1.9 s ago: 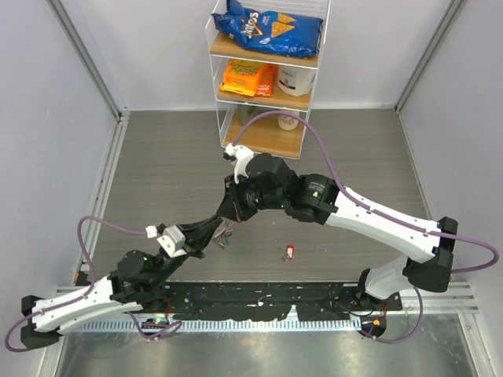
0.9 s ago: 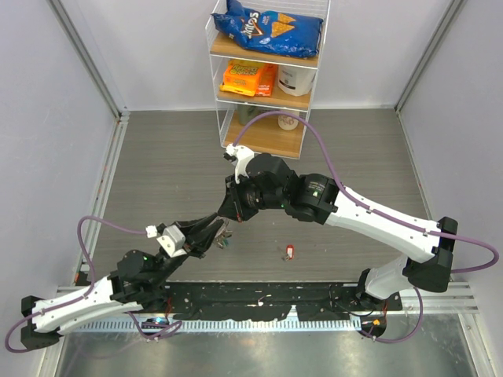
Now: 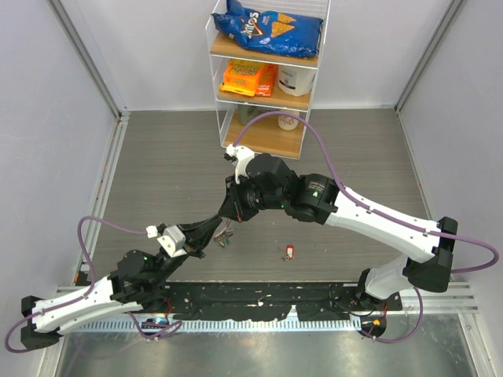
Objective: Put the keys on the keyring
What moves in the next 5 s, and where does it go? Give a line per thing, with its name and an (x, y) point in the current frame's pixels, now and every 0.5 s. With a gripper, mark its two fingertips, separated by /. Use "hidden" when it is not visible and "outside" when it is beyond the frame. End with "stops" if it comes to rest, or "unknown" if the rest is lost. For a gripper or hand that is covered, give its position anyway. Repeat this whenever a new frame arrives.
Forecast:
key with red tag: (288, 253) (288, 253) (288, 253) (288, 253) (288, 253) (288, 253) (286, 253) (285, 250) (286, 245) (275, 244) (254, 245)
robot's right gripper: (221, 213)/(222, 212) (221, 213)/(222, 213) (219, 213)/(226, 208) (264, 220)/(274, 216) (282, 245)/(293, 241) (290, 257)/(302, 254) (284, 257)/(296, 255) (289, 255)/(290, 255) (288, 247)/(288, 246) (283, 240)/(284, 239) (261, 241)/(261, 240)

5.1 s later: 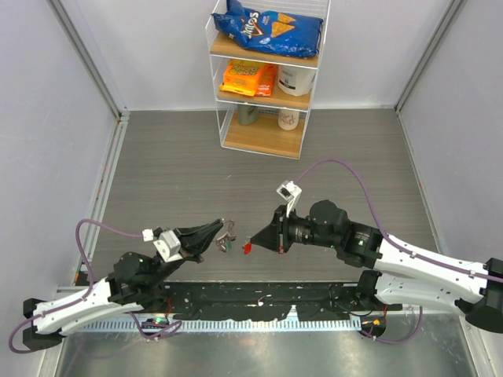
metal keyring with keys: (226, 236) (228, 241) (228, 244) (229, 245) (229, 246) (229, 248) (229, 249) (230, 250) (230, 249) (228, 246) (226, 242)
key with red tag: (248, 246) (230, 245) (225, 246) (227, 249) (228, 249) (229, 248) (229, 248) (229, 248) (231, 248) (229, 244) (223, 240)
robot's left gripper: (222, 222)/(222, 222) (224, 229)/(224, 229) (222, 233)/(222, 233) (222, 234)/(222, 234) (223, 236)/(223, 236) (224, 239)/(224, 239) (224, 239)/(224, 239) (223, 239)/(223, 239) (223, 239)/(223, 239) (222, 235)/(222, 235) (219, 228)/(219, 228)
robot's right gripper: (252, 240)/(252, 240) (229, 238)/(229, 238) (226, 238)/(226, 238) (232, 246)/(232, 246) (232, 243)/(232, 243) (232, 242)/(232, 242) (230, 241)/(230, 241) (229, 240)/(229, 240) (229, 238)/(229, 238) (229, 235)/(229, 235) (222, 234)/(222, 234)

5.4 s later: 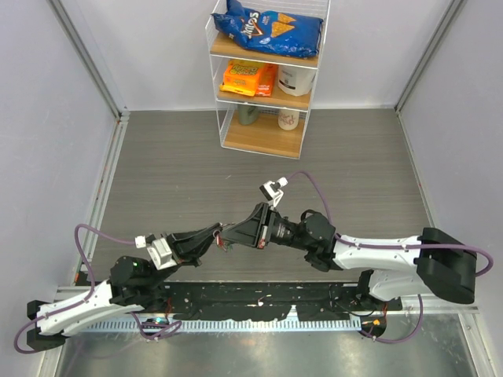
metal keyring with keys: (225, 238) (224, 234) (219, 225) (215, 221) (215, 220) (214, 219) (213, 218) (212, 218) (214, 219) stops
key with red tag: (219, 238) (239, 239) (233, 227) (220, 222) (217, 218) (212, 214) (211, 214) (207, 217) (212, 225) (220, 257) (226, 253)
robot's left gripper: (221, 226)/(221, 226) (217, 223)/(217, 223) (216, 213)/(216, 213) (210, 207)/(210, 207) (207, 207)/(207, 207) (208, 208)/(208, 208) (206, 207)/(206, 207) (206, 207)/(206, 207) (207, 207)/(207, 207) (209, 209)/(209, 209) (210, 210)/(210, 210)
robot's right gripper: (220, 235)/(220, 235) (243, 235)/(243, 235) (237, 224)/(237, 224) (223, 218)/(223, 218) (221, 213)/(221, 213) (215, 211)/(215, 211) (213, 210)/(213, 210) (209, 213)/(209, 213) (213, 208)/(213, 208) (219, 207)/(220, 208) (245, 217)/(251, 216)

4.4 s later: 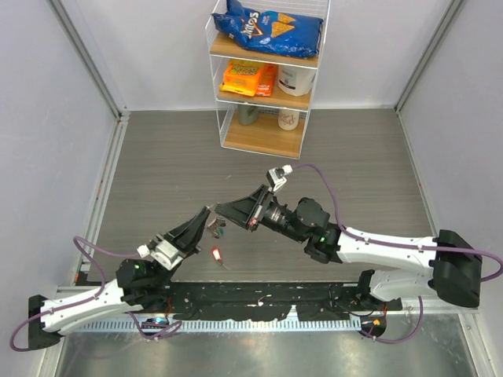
metal keyring with keys: (216, 221) (217, 222) (207, 218) (201, 216) (200, 216) (199, 215) (198, 215) (199, 216) (200, 216) (202, 216) (207, 217)
key with red tag: (219, 258) (226, 253) (226, 253) (226, 253) (226, 253) (226, 253) (226, 254) (223, 252) (227, 246) (235, 238) (231, 228)
robot's left gripper: (208, 209)/(208, 209) (210, 210)/(210, 210) (202, 205)/(202, 205) (195, 202)/(195, 202) (193, 202)/(193, 202) (192, 202)/(192, 202) (192, 202)/(192, 202) (193, 202)/(193, 202) (192, 202)/(192, 202) (194, 203)/(194, 203) (199, 207)/(199, 207)
robot's right gripper: (217, 208)/(217, 208) (242, 212)/(247, 213) (242, 246)/(254, 240) (222, 253)/(231, 247) (217, 251)/(224, 247) (219, 253)/(226, 250) (221, 253)/(224, 251) (223, 252)/(224, 252) (226, 238)/(226, 238) (238, 230)/(238, 230) (233, 221)/(233, 221)

